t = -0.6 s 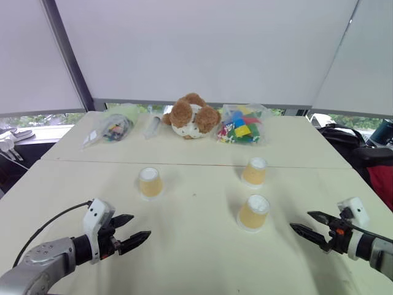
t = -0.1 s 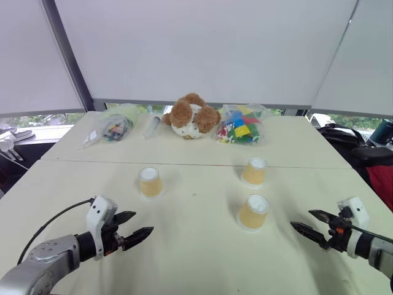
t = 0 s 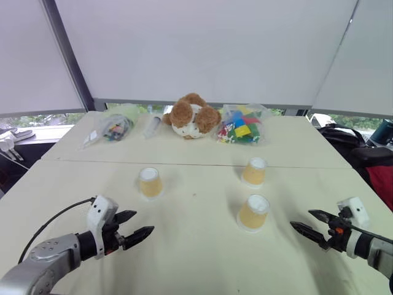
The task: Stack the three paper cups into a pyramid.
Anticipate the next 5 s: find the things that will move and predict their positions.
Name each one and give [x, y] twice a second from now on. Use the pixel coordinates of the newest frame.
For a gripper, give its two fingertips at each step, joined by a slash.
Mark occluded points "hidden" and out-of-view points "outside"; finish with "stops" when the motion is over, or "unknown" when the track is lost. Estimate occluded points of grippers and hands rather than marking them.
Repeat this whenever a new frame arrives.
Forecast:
yellow paper cup: [253, 213] [253, 213] [253, 213] [253, 213] [253, 213] [244, 209] [216, 211] [208, 217] stops
yellow paper cup: [254, 173] [254, 173] [254, 173] [254, 173] [254, 173] [254, 173] [254, 173] [254, 173] [253, 172] [251, 177] [247, 201]
left gripper: [137, 212]/[155, 227] [144, 210]/[158, 231] [150, 209]/[161, 235] [154, 210]/[162, 239] [153, 213]/[161, 243] [153, 212]/[161, 242] [153, 212]/[161, 243] [156, 200]/[166, 227] [157, 191]/[169, 217] [156, 192]/[168, 216] [156, 188]/[168, 212]
right gripper: [308, 211]/[290, 222] [292, 204]/[275, 216] [275, 197]/[261, 210] [266, 191]/[253, 205] [264, 198]/[250, 212] [256, 195]/[242, 209] [222, 192]/[212, 213] [231, 160]/[219, 177] [250, 146]/[235, 156] [256, 162]/[241, 171] [249, 181]/[238, 198]

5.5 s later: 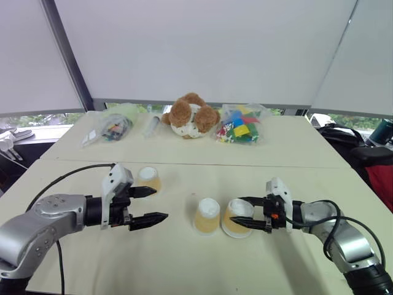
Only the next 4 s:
yellow paper cup: [150, 183] [150, 183] [150, 183] [154, 181] [157, 181] [176, 179] [220, 176] [229, 183] [229, 190]
left gripper: [157, 191]/[168, 215] [157, 194]/[168, 217] [134, 168]/[149, 187] [137, 162]/[153, 178] [149, 163]/[162, 177] [172, 162]/[180, 174] [220, 154]/[223, 170] [234, 159]/[235, 181] [237, 166]/[236, 192]
right gripper: [237, 198]/[230, 218] [230, 197]/[225, 225] [240, 174]/[233, 199] [241, 169]/[235, 194] [241, 177]/[235, 202] [256, 179]/[247, 203] [289, 187]/[277, 207] [289, 193]/[275, 214] [288, 195]/[273, 215]

